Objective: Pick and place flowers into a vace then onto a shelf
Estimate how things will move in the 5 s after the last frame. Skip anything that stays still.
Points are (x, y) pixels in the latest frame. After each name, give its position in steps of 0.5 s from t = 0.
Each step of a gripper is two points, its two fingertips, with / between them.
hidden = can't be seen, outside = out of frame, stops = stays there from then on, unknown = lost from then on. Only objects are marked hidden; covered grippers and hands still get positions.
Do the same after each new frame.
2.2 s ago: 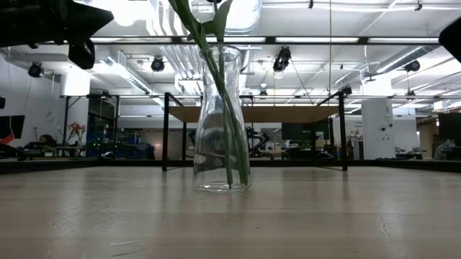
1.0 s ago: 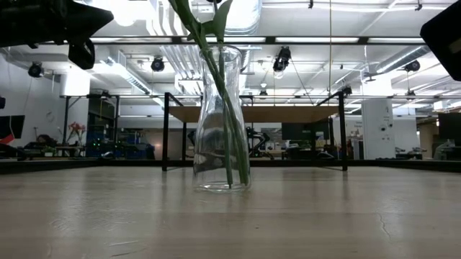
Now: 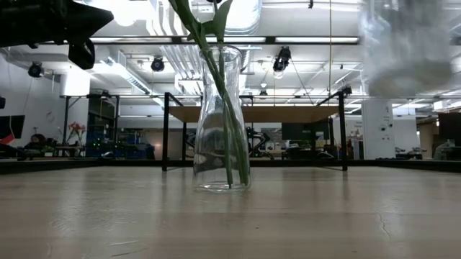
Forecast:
ribbed glass vase with tulips: (405, 29) (307, 29) (301, 62) (292, 84) stops
robot's right gripper: outside (306, 3)/(308, 10) (295, 48)/(300, 51) (286, 73)/(292, 75) (284, 72)/(292, 74) (283, 69)/(295, 72) (295, 52)/(310, 58) outside/(312, 15) (298, 6)/(292, 38) (262, 1)/(249, 45) (233, 63)/(232, 91)

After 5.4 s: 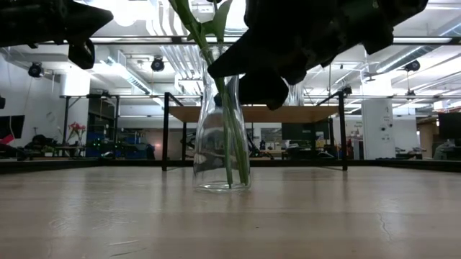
smooth glass carafe vase with tulips: (221, 117) (220, 116) (218, 102) (216, 79) (214, 56) (215, 77) (218, 80) stops
robot's right gripper: (211, 74)/(215, 100) (205, 69)/(210, 90) (202, 66)/(206, 81) (191, 14)/(199, 25) (207, 36)/(216, 42) (209, 59)/(218, 63) (208, 60)/(220, 65) (206, 57)/(224, 65) (222, 44)/(237, 53) (292, 19)/(292, 34) (360, 14)/(360, 15)

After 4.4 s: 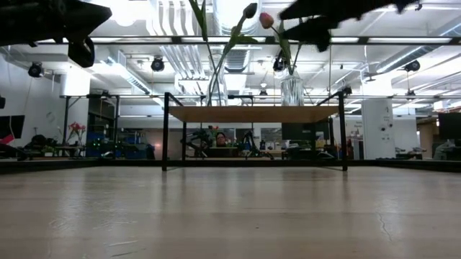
robot's left gripper: (111, 14)/(111, 14) (111, 15)/(111, 15) (115, 36)/(115, 36) (116, 63)/(116, 63) stops
robot's right gripper: (272, 22)/(274, 39) (351, 7)/(350, 8) (368, 52)/(368, 52) (368, 60)/(368, 60) stops

